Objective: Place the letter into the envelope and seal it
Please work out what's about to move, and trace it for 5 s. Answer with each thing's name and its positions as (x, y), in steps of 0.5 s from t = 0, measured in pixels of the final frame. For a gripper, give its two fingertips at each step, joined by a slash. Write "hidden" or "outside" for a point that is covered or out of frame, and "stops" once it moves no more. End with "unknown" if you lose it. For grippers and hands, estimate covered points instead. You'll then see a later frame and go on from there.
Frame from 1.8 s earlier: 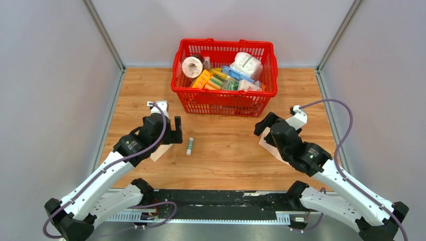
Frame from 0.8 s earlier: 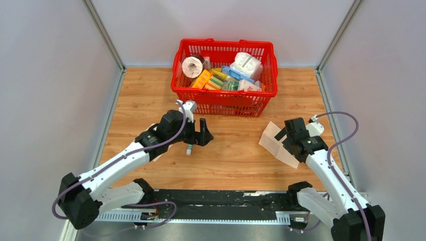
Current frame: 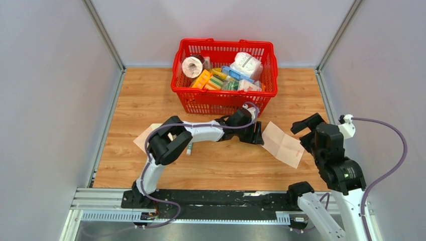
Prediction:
folded paper letter: (282, 144) (279, 146) (234, 143) (230, 150) (230, 149) (230, 152) (231, 154) (230, 152) stops
robot's left gripper: (255, 142)/(264, 143) (259, 144)/(259, 144) (220, 144)/(220, 144) (210, 149)/(210, 149) (212, 150)/(213, 150) (216, 148)/(224, 150) (228, 152)/(237, 155) (228, 159)/(232, 160) (223, 160)/(225, 161) (210, 153)/(214, 153) (209, 161)/(210, 160)
robot's right gripper: (295, 124)/(310, 140) (291, 128)/(308, 143) (265, 136)/(280, 147) (249, 147)/(259, 152) (246, 152)/(250, 153) (244, 153)/(245, 154) (242, 151)/(243, 152) (245, 150)/(246, 150) (246, 140)/(251, 141) (231, 138)/(247, 135) (222, 143)/(237, 136)

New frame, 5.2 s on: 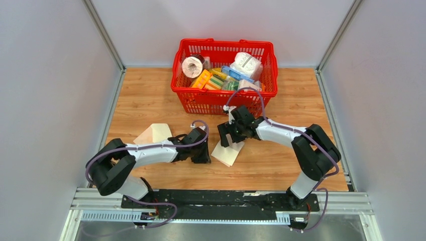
robot's left gripper: (209, 162)/(210, 162) (214, 159)/(214, 159) (213, 156)/(213, 156) (212, 154)/(212, 154) (212, 153)/(212, 153) (215, 151)/(215, 151) stops
robot's right gripper: (222, 144)/(237, 138) (221, 144)/(236, 138) (222, 144)/(236, 139) (223, 142)/(238, 137) (219, 145)/(233, 141) (220, 149)/(232, 146) (222, 150)/(236, 147) (224, 150)/(240, 145) (221, 154)/(237, 149) (215, 155)/(228, 153) (221, 154)/(224, 153)

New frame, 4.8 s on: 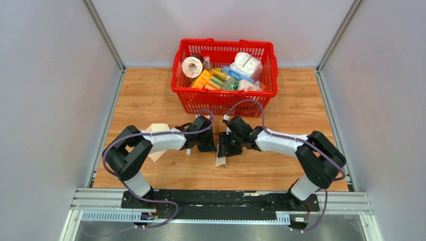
folded paper letter: (221, 154) (225, 149) (220, 139) (215, 129) (212, 123) hidden hidden hidden hidden hidden hidden
beige envelope: (154, 141) (154, 141) (155, 141) (155, 142) (156, 142) (156, 142) (156, 142) (156, 142) (156, 142) (157, 142) (164, 141)
robot's left gripper: (216, 151)/(216, 151) (213, 149)/(214, 149) (202, 134)/(209, 133) (205, 134)/(211, 133) (209, 130)/(211, 129) (210, 128)/(210, 128) (169, 128)/(169, 128) (143, 143)/(143, 143) (138, 144)/(138, 144) (139, 143)/(139, 143) (144, 142)/(144, 142)
robot's right gripper: (218, 156)/(225, 155) (224, 150)/(224, 150) (218, 137)/(218, 137) (211, 127)/(211, 127) (208, 121)/(208, 121) (207, 120)/(211, 120) (215, 122)/(227, 122) (184, 134)/(196, 127) (170, 134)/(180, 128) (161, 135)/(172, 129) (167, 129)/(167, 129)

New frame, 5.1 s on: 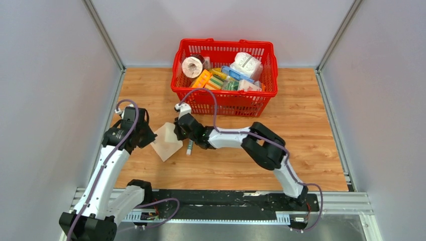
folded paper letter: hidden hidden hidden (232, 126) (229, 129) (226, 134) (225, 137) (226, 141) hidden hidden hidden
beige envelope: (166, 141) (191, 142) (215, 143) (240, 144) (235, 140) (231, 139) (229, 139) (229, 139) (228, 139) (229, 144) (226, 153)
robot's left gripper: (153, 138)/(153, 138) (202, 123)/(202, 123) (232, 130)/(232, 130) (235, 133)/(235, 133) (231, 139)/(231, 139) (228, 143)/(228, 143) (230, 145)/(230, 145) (231, 148)/(231, 148) (233, 148)/(233, 148) (225, 148)/(231, 146) (217, 151)/(219, 151)
robot's right gripper: (176, 130)/(176, 130) (212, 113)/(212, 113) (244, 127)/(244, 127) (243, 134)/(243, 134) (234, 136)/(234, 136) (231, 136)/(231, 136) (229, 137)/(229, 137) (228, 137)/(228, 137) (228, 136)/(228, 136) (237, 133)/(237, 133) (240, 149)/(243, 150)

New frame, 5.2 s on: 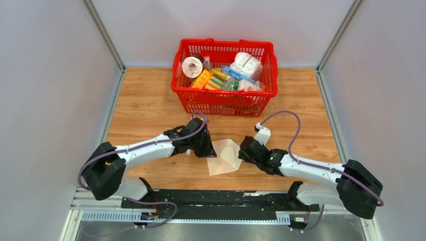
green and white glue stick: (190, 146) (190, 146) hidden (190, 146) (190, 146) (190, 146) (190, 146) (190, 146) (190, 146) (193, 145) (200, 143)
robot's left gripper: (216, 156)/(216, 156) (211, 160)/(211, 160) (205, 159)/(205, 159) (208, 158)/(208, 158) (211, 157)/(211, 157) (210, 156)/(210, 156) (188, 137)/(197, 136) (185, 141)/(193, 141) (186, 143)/(195, 144) (193, 142)/(193, 142) (199, 139)/(199, 139)
robot's right gripper: (240, 151)/(247, 153) (237, 150)/(242, 150) (235, 151)/(237, 151) (234, 152)/(234, 152) (227, 154)/(227, 154) (230, 149)/(231, 149) (236, 136)/(238, 137) (235, 138)/(238, 138) (235, 141)/(238, 141) (223, 144)/(228, 144) (200, 150)/(210, 146)

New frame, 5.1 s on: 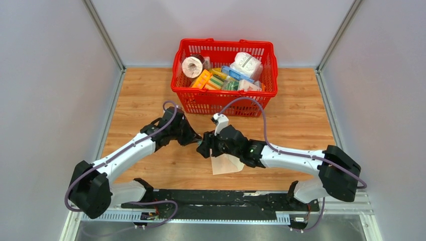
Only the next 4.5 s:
green and white glue stick: (201, 142) (201, 141) (205, 141) (224, 146) (239, 153) (239, 159) (239, 165) (237, 165) (236, 166) (229, 151)
robot's left gripper: (200, 139)/(200, 139) (202, 137)/(202, 137) (201, 138)/(203, 136) (203, 129)/(214, 134) (230, 145)/(231, 162) (231, 152)/(228, 167) (233, 154)/(231, 169) (233, 157)/(231, 170) (232, 161)/(231, 164) (228, 150)/(230, 153)
robot's right gripper: (197, 149)/(207, 145) (197, 146)/(205, 143) (202, 145)/(204, 144) (223, 152)/(225, 151) (240, 166)/(242, 165) (238, 171)/(240, 171) (234, 168)/(236, 168) (231, 167)/(232, 167) (229, 167)/(236, 167) (238, 141)/(251, 140)

